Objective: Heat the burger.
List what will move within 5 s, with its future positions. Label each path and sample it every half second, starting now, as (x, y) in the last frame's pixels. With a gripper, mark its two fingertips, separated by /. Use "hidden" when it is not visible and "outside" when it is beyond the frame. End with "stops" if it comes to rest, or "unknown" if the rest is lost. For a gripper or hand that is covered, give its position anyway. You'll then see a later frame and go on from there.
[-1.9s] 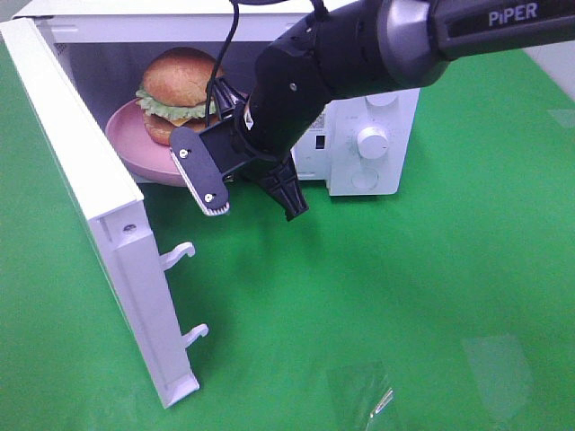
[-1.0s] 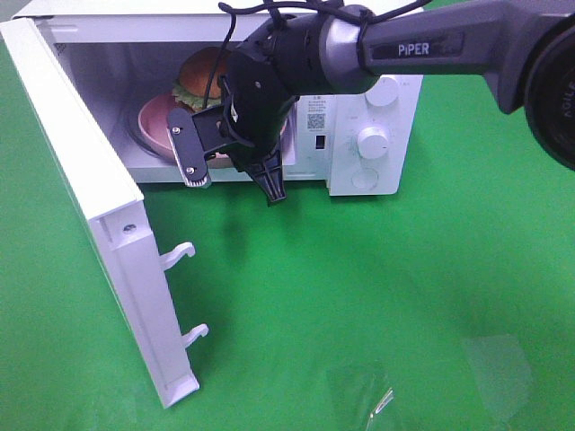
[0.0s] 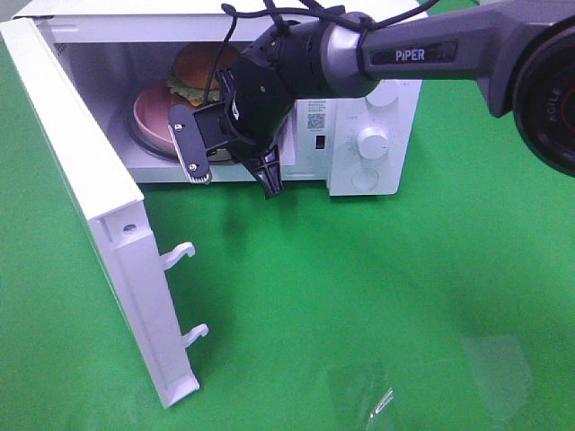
right gripper: (236, 131)/(240, 142) (232, 130)/(235, 141) (229, 128)/(235, 146) (230, 122)/(243, 155) (232, 115)/(251, 163) (261, 122)/(270, 166) (291, 128)/(290, 169) (415, 192)/(403, 232) (528, 235)/(499, 278) outside outside

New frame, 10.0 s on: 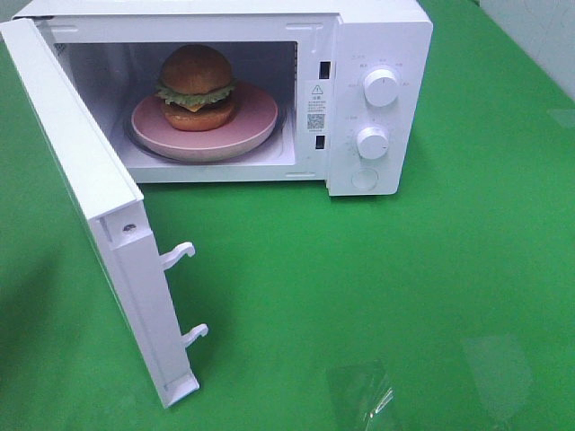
white microwave door: (99, 203) (99, 203) (173, 145) (178, 128) (181, 116) (181, 112) stops
left gripper: outside (26, 136)/(25, 130) (106, 127)/(105, 120) (168, 113)/(166, 107) (231, 104)/(229, 98) (278, 103)/(276, 97) (308, 107)/(306, 101) (306, 117)/(303, 112) (271, 220)/(289, 199) (198, 260)/(222, 237) (106, 218)/(116, 208)

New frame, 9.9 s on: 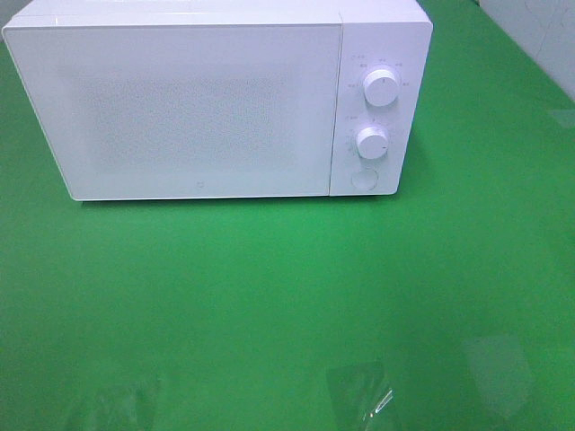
right gripper: outside (535, 78)/(573, 83) (467, 116)/(530, 120) (432, 138)/(493, 144) (391, 138)/(451, 141) (349, 137)/(410, 137) (343, 141)/(405, 141) (341, 141)/(402, 141) (352, 142)/(391, 142) (357, 138)/(387, 147) (370, 128)/(374, 158)

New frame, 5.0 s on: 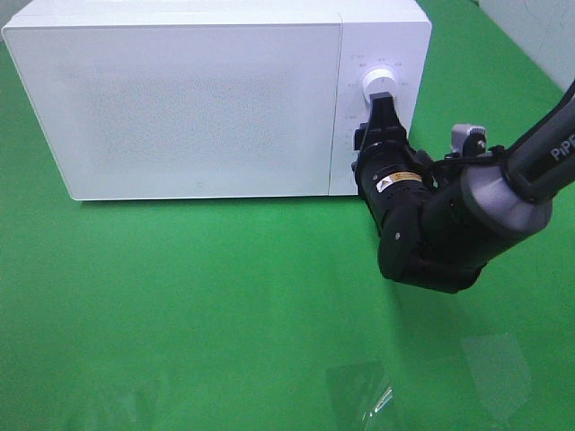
right gripper: (370, 128)/(374, 158) (376, 128)/(367, 157) (376, 128)/(367, 158) (372, 124)/(368, 161) (366, 120)/(369, 164) (357, 121)/(369, 168) (331, 142)/(361, 175) (381, 151)/(412, 177) (480, 151)/(503, 176) (540, 151)/(557, 176) outside

